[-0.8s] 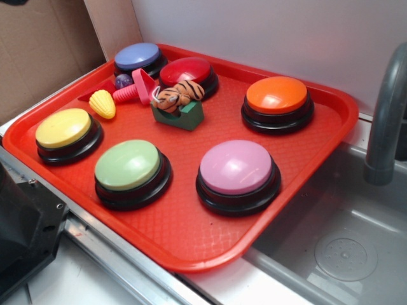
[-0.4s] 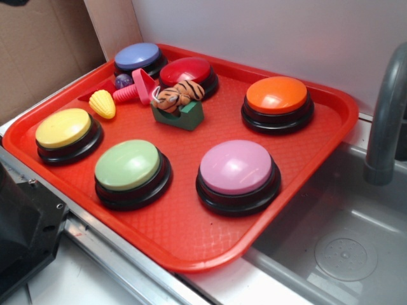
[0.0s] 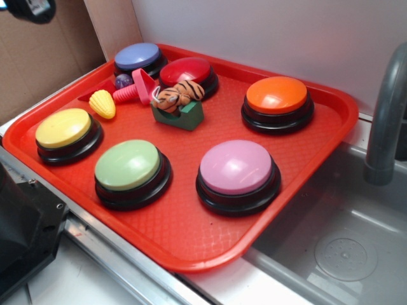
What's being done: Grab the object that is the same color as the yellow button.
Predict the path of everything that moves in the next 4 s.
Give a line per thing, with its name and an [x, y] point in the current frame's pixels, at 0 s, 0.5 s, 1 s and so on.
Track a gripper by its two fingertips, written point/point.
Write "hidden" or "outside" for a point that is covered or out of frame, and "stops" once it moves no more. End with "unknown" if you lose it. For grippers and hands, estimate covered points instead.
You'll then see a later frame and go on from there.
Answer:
yellow toy corn: [102, 104] [102, 104] [102, 104] [102, 104] [101, 105] [100, 105] [95, 103] [95, 81] [100, 62]
robot's right gripper: [10, 8]/[45, 17] [45, 38]/[85, 41] [69, 78]/[111, 78] [79, 103]/[120, 103] [82, 109]/[121, 110] [83, 110]/[122, 112] [85, 110]/[115, 111] [82, 80]/[111, 84] [112, 65]/[139, 73]

